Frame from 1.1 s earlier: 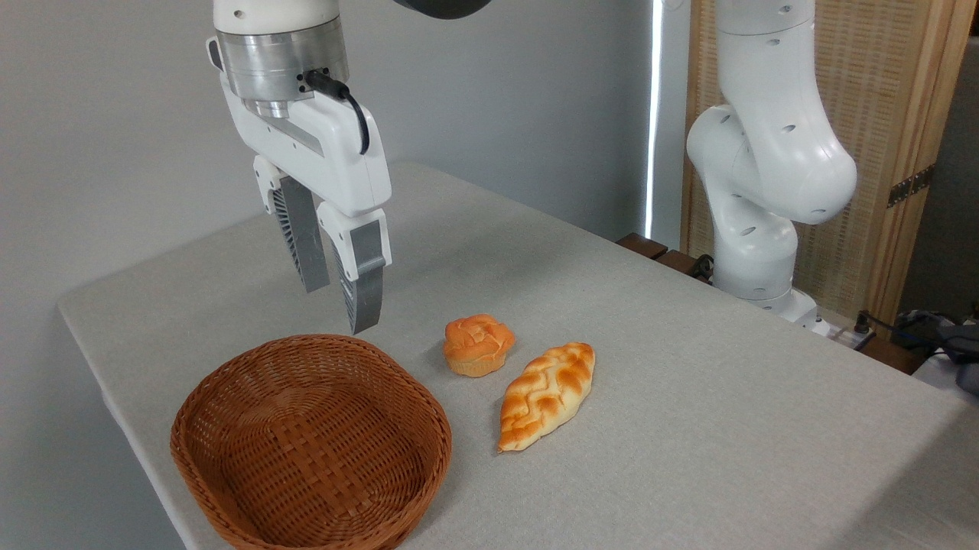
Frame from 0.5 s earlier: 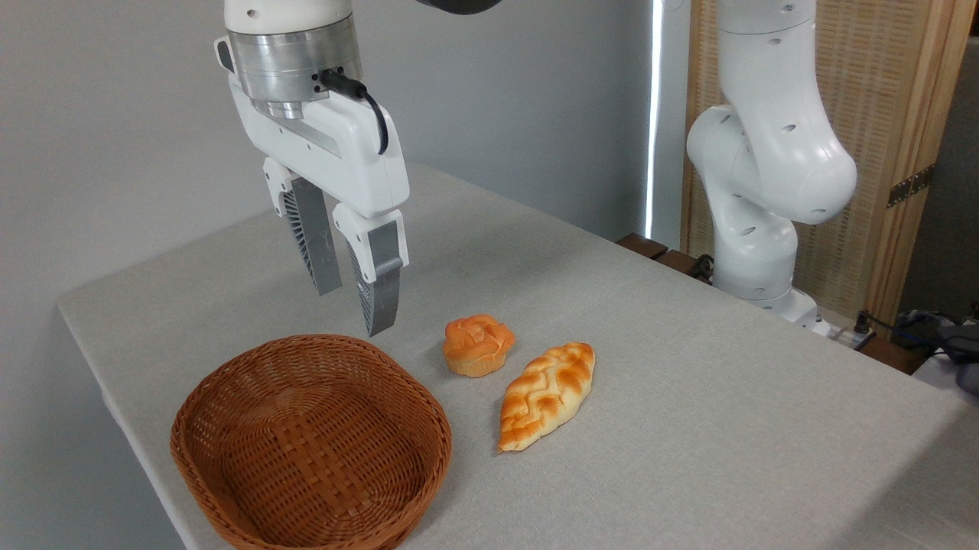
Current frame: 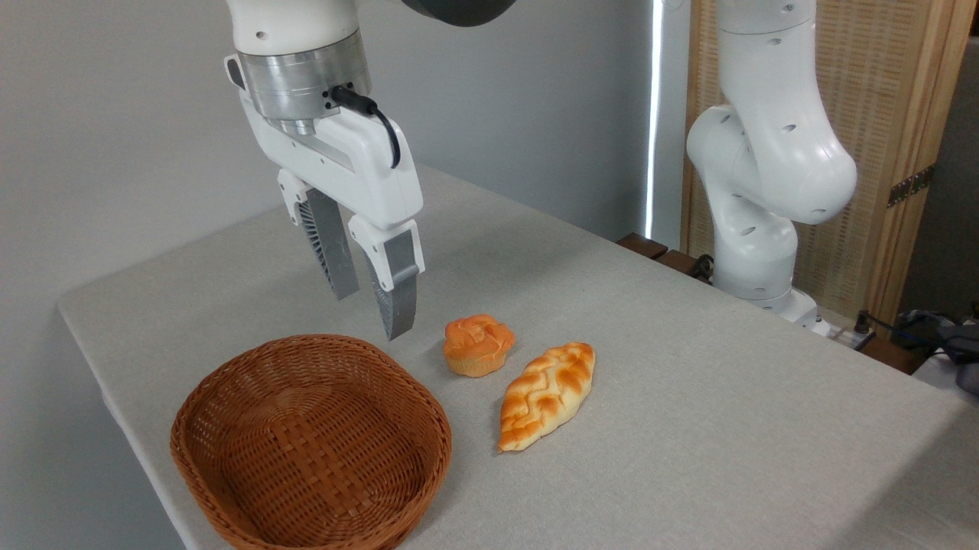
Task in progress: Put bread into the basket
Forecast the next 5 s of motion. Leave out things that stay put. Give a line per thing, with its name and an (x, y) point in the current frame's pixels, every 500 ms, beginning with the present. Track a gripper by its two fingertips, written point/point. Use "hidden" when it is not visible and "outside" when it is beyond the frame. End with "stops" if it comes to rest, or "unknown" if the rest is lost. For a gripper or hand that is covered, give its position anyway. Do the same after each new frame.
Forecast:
round orange bread bun: (477, 345) (477, 345) (477, 345) (477, 345) (475, 345) (470, 342) (429, 317) (388, 293) (334, 308) (288, 360) (243, 404)
white gripper with gray fingers: (347, 295)/(401, 335) (393, 292)/(442, 330) (429, 300)/(471, 337) (465, 307)/(499, 344) (466, 319)/(498, 354) (462, 330)/(491, 362) (421, 302)/(446, 330) (379, 274)/(401, 297) (328, 289)/(348, 313) (303, 316)/(327, 349) (314, 309)/(347, 353)

